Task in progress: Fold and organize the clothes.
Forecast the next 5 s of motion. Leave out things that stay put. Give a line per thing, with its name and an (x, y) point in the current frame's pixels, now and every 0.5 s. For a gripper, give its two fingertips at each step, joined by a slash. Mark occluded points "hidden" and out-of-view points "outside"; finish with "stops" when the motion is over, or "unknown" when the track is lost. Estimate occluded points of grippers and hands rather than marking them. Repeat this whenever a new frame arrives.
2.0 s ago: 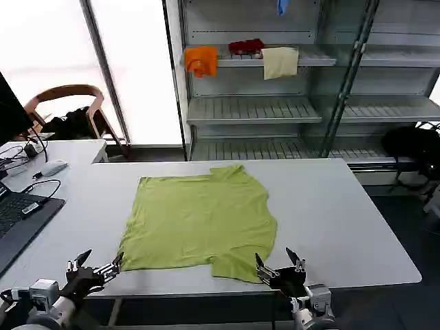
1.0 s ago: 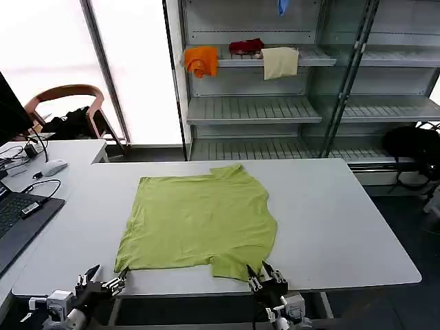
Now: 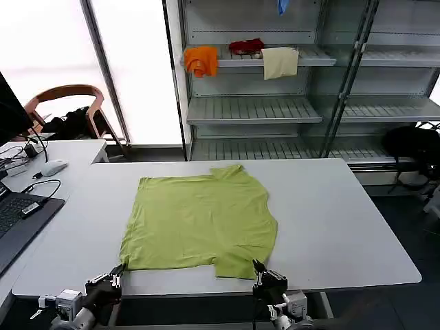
green T-shirt: (201, 221) (201, 215) (201, 209) (201, 204) stops
robot's left gripper: (124, 263)/(124, 263) (120, 247)/(120, 247) (117, 229)/(117, 229) (123, 216)/(123, 216) (126, 212)/(127, 212) (115, 212)/(140, 213) (112, 208)/(137, 208) (118, 225)/(142, 226) (128, 229)/(138, 229) (135, 231)/(136, 231) (136, 231)/(136, 231)
robot's right gripper: (256, 253)/(256, 253) (260, 238)/(260, 238) (253, 215)/(253, 215) (249, 203)/(249, 203) (248, 195)/(248, 195) (235, 192)/(257, 188) (244, 191)/(267, 187) (259, 212)/(281, 208) (269, 218)/(272, 218) (270, 221)/(270, 221) (270, 222)/(270, 222)

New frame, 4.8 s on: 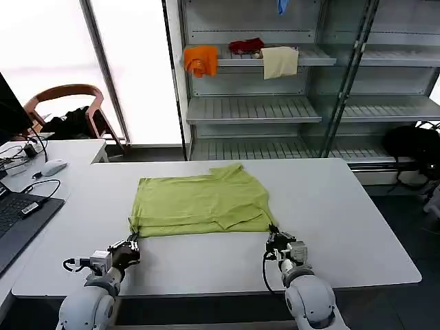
green T-shirt: (201, 203) (202, 204) (204, 206) (205, 207) (206, 209) (202, 213) (187, 228) (181, 234) (179, 237) stops
robot's left gripper: (137, 232)/(137, 232) (132, 232)/(132, 232) (109, 236)/(136, 239) (128, 229)/(131, 230) (131, 228)/(131, 228) (128, 229)/(128, 229) (105, 246)/(105, 246) (79, 264)/(108, 261) (67, 250)/(98, 247) (89, 207)/(116, 208) (102, 195)/(125, 197)
robot's right gripper: (270, 222)/(270, 222) (270, 223)/(270, 223) (271, 232)/(271, 232) (269, 237)/(269, 237) (269, 238)/(269, 238) (268, 240)/(268, 240) (262, 250)/(262, 250) (244, 262)/(269, 255) (244, 233)/(271, 227) (234, 190)/(257, 184) (229, 176)/(249, 172)

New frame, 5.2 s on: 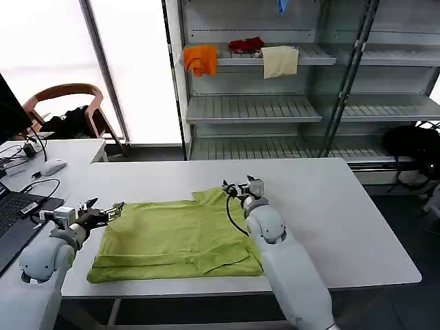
robot's left gripper: (100, 197)/(122, 200) (100, 201)/(121, 204) (107, 203)/(124, 204) (118, 205)/(118, 205) (124, 204)/(124, 204) (111, 200)/(132, 202) (119, 202)/(129, 204) (128, 205)/(128, 205) (123, 201)/(123, 201) (112, 200)/(112, 200) (108, 221)/(108, 221)
robot's right gripper: (223, 179)/(243, 175) (214, 188)/(233, 183) (218, 190)/(231, 186) (225, 191)/(225, 191) (222, 192)/(222, 192) (220, 189)/(220, 189) (223, 187)/(223, 187) (224, 186)/(224, 186) (225, 185)/(225, 185) (227, 190)/(227, 190) (233, 211)/(233, 211)

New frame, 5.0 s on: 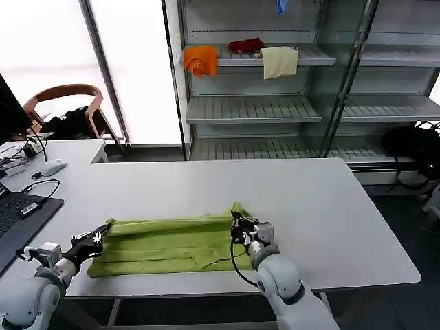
green T-shirt: (178, 244) (178, 248) (177, 250) (177, 250) (177, 250) (177, 250) (178, 250) (165, 245) (102, 239) (94, 233) (114, 239)
robot's left gripper: (108, 221)/(108, 221) (104, 232)/(104, 232) (92, 235)/(116, 240) (87, 230)/(112, 232) (81, 243)/(106, 240) (96, 247)/(102, 246) (104, 249)/(104, 249) (92, 235)/(92, 235) (37, 213)/(37, 213) (35, 197)/(35, 197) (114, 212)/(114, 212)
robot's right gripper: (233, 211)/(233, 211) (232, 225)/(232, 225) (225, 233)/(247, 225) (229, 217)/(251, 209) (243, 180)/(267, 174) (253, 171)/(277, 165) (257, 169)/(281, 163) (259, 170)/(283, 165) (258, 172)/(281, 167) (257, 176)/(281, 171) (258, 179)/(281, 174)

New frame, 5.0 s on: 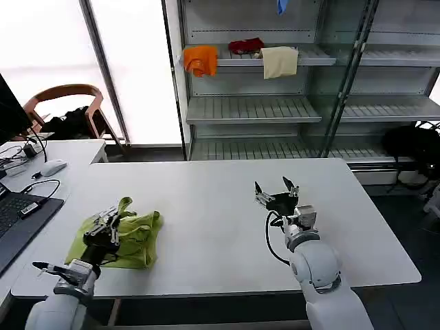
green T-shirt: (114, 239) (115, 241) (115, 241) (115, 241) (115, 241) (115, 241) (116, 241) (117, 241) (101, 237) (85, 233) (54, 217)
robot's left gripper: (114, 212)/(114, 212) (129, 220)/(153, 229) (142, 227)/(166, 234) (149, 229)/(172, 234) (84, 213)/(111, 215) (65, 224)/(90, 223) (69, 233)/(92, 230) (88, 236)/(88, 236) (90, 232)/(90, 232) (66, 220)/(66, 220) (22, 196)/(22, 196)

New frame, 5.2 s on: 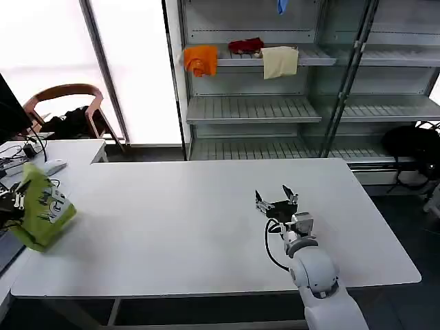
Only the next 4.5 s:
green T-shirt: (40, 209) (82, 226) (130, 224) stops
robot's left gripper: (21, 183)/(22, 183) (102, 207)/(103, 208) (152, 206)/(173, 218) (158, 188)/(181, 196) (120, 190)/(146, 193) (108, 200)/(133, 200) (106, 204)/(131, 204) stops
robot's right gripper: (258, 187)/(281, 182) (263, 194)/(286, 189) (255, 194)/(278, 189) (221, 195)/(243, 192) (171, 210)/(192, 210) (168, 220)/(174, 220) (169, 219)/(169, 219) (174, 206)/(174, 206) (164, 203)/(183, 206) (165, 215)/(184, 214)

